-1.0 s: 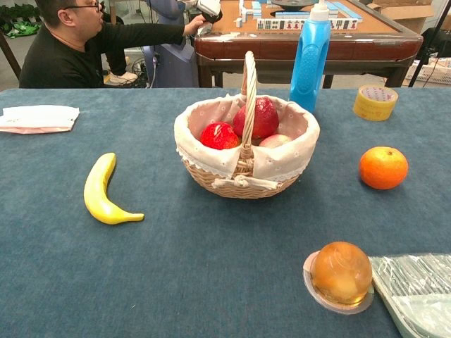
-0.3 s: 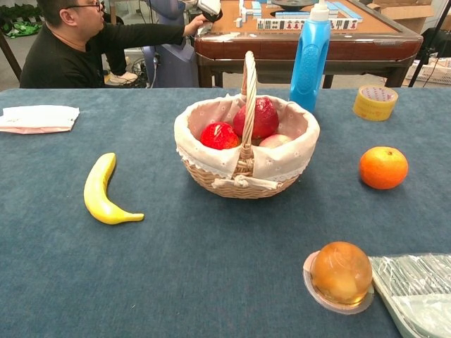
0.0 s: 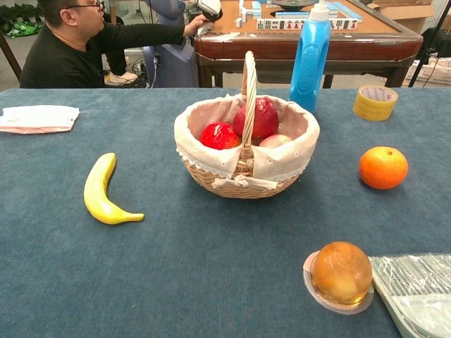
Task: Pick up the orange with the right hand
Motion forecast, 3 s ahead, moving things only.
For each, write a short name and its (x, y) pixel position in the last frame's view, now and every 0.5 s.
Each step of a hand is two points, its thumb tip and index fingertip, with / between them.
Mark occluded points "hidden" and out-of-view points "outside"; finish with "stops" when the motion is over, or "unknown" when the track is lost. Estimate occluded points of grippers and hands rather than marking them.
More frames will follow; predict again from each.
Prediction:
orange: (383, 168) (383, 168) (383, 168) (384, 160) (387, 120) (325, 99) (266, 139)
right robot hand: outside (450, 156)/(411, 92) (419, 180)/(375, 118) (402, 178)/(370, 139) (402, 139)/(373, 99) (340, 120)/(312, 75) (316, 123)/(283, 57)

